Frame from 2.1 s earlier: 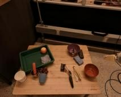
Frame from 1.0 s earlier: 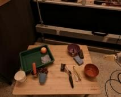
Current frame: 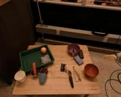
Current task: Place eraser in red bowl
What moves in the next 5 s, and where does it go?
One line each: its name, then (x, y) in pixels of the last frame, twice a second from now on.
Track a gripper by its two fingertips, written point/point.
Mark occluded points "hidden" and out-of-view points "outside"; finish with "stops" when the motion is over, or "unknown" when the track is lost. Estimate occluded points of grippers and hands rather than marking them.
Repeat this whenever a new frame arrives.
robot's right gripper: (104, 56)/(117, 53) (104, 56)/(117, 53) (100, 55)/(111, 50) (96, 55)/(106, 49) (94, 54)/(104, 49) (91, 55)/(100, 50) (84, 57)/(93, 52) (84, 57)/(92, 51) (83, 55)/(92, 51) (81, 54)/(90, 50) (80, 54)/(88, 51)

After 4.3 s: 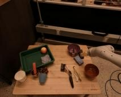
robot's right gripper: (81, 54)/(90, 49) (81, 54)/(89, 50) (79, 54)/(88, 51) (78, 54)/(86, 51) (78, 54)/(86, 51) (78, 55)/(86, 52) (79, 55)/(87, 52) (78, 54)/(86, 52) stops

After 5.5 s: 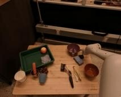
robot's right gripper: (77, 53)/(85, 51) (77, 53)/(85, 51) (79, 53)/(84, 52) (79, 54)/(84, 52) (80, 53)/(83, 52) (80, 53)/(83, 52) (80, 53)/(83, 52) (80, 53)/(83, 52) (81, 53)/(82, 53) stops

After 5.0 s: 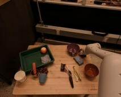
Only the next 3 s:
black eraser: (83, 53) (85, 50) (89, 49) (92, 56) (93, 60) (94, 63) (93, 64)
robot's right gripper: (81, 53)/(82, 52) (84, 49)/(85, 48) (87, 48)/(89, 48) (90, 56)/(92, 55) (92, 59)/(94, 59) (93, 62)/(94, 62) (91, 64)/(93, 62)

